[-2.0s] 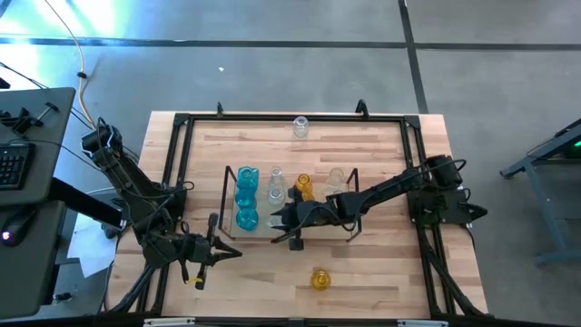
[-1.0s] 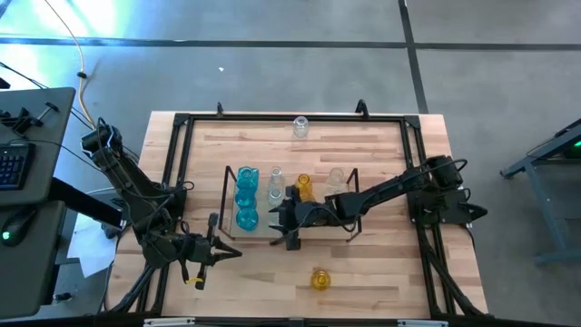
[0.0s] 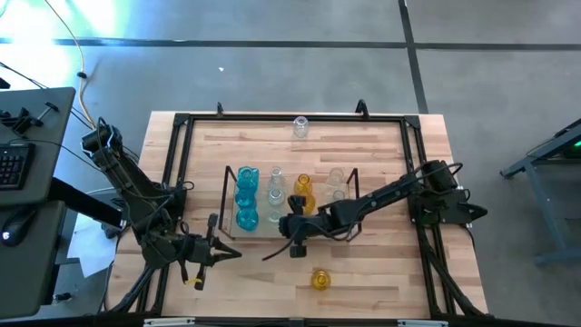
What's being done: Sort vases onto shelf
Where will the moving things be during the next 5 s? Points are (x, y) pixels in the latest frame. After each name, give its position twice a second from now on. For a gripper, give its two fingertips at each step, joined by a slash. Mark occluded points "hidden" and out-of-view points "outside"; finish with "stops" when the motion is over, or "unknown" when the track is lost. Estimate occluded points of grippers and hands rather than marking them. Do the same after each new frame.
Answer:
robot's right gripper: (279, 228)/(279, 226) (297, 257)/(297, 255) (321, 285)/(321, 267) (320, 289)/(321, 269) (320, 285)/(320, 275) (315, 276)/(314, 267) (305, 246)/(305, 238) (302, 232)/(304, 223) (302, 228)/(304, 220) stops

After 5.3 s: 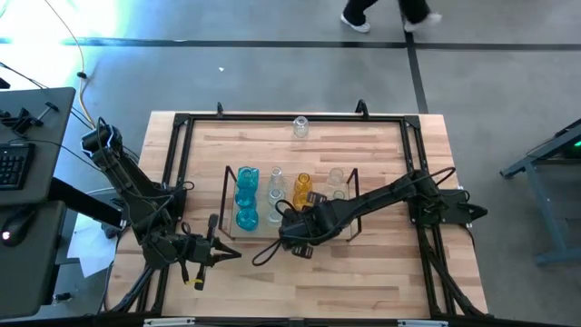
robot's left gripper: (241, 257)/(241, 257) (241, 257)/(241, 257) (241, 257)/(241, 257) (241, 257)/(241, 257) (241, 257)/(241, 257) (244, 253)/(244, 253) (266, 234)/(266, 234) (275, 187)/(275, 187) (275, 159)/(275, 159) (279, 136)/(279, 136) (280, 129)/(280, 129)
robot's right gripper: (300, 227)/(303, 219) (301, 229)/(304, 221) (302, 226)/(305, 217) (301, 227)/(306, 214) (302, 223)/(307, 210) (318, 219)/(319, 213) (329, 187)/(329, 187) (324, 136)/(324, 136) (314, 115)/(314, 115) (311, 116)/(312, 114) (300, 125)/(307, 114)

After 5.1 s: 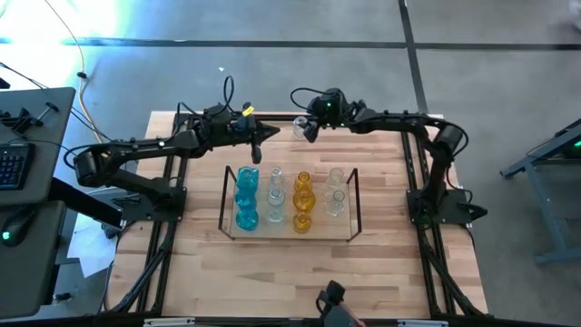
small clear glass vase: (300, 127) (300, 127) (300, 125) (307, 119) (316, 136) (329, 188) (337, 251) (336, 275) (326, 269) stops
robot's left gripper: (280, 129)/(280, 129) (280, 131)/(280, 131) (279, 132)/(279, 132) (279, 131)/(279, 131) (276, 128)/(276, 128) (276, 129)/(276, 129) (279, 136)/(279, 136) (283, 147)/(283, 147) (285, 158)/(285, 158) (286, 164)/(286, 164) (286, 164)/(286, 164)
robot's right gripper: (298, 125)/(306, 114) (297, 124)/(304, 115) (297, 124)/(301, 119) (299, 120)/(302, 115) (316, 117)/(319, 111) (329, 186)/(332, 178) (336, 255)/(337, 246) (333, 283)/(334, 274) (319, 272)/(322, 264) stops

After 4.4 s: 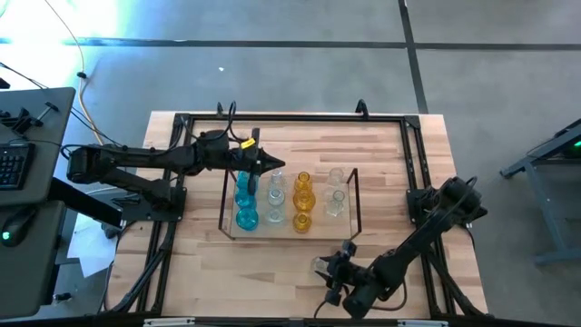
robot's right gripper: (317, 272)/(320, 262) (318, 276)/(322, 263) (317, 278)/(322, 261) (318, 276)/(322, 258) (320, 274)/(321, 256) (322, 278)/(322, 260) (321, 274)/(322, 260) (323, 271)/(322, 262) (328, 237)/(327, 228) (328, 232)/(328, 224) (332, 232)/(332, 219)

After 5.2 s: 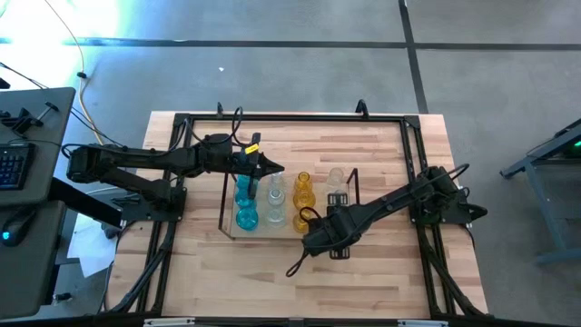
robot's left gripper: (285, 169)/(285, 169) (285, 169)/(285, 169) (282, 167)/(282, 167) (265, 164)/(265, 164) (257, 164)/(257, 164) (254, 164)/(254, 164) (248, 163)/(248, 163) (247, 163)/(247, 163) (246, 169)/(246, 169) (237, 173)/(237, 173) (236, 177)/(236, 177)
robot's right gripper: (334, 229)/(334, 216) (338, 228)/(337, 215) (336, 227)/(336, 214) (329, 217)/(329, 212) (320, 204)/(320, 204) (308, 201)/(308, 201) (308, 199)/(308, 199) (337, 187)/(337, 187) (357, 177)/(357, 177) (369, 172)/(369, 172) (369, 170)/(369, 170)

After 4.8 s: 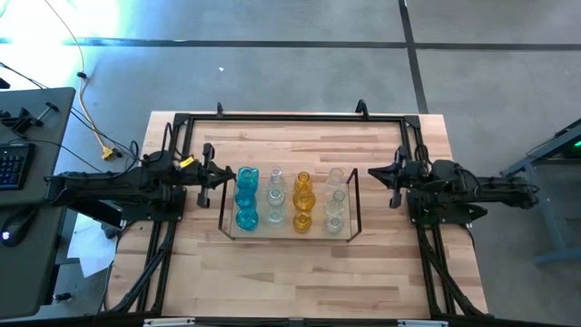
robot's left gripper: (236, 175)/(236, 175) (234, 180)/(234, 180) (233, 184)/(233, 184) (229, 176)/(229, 176) (229, 174)/(229, 174) (229, 173)/(229, 173) (224, 156)/(224, 156) stops

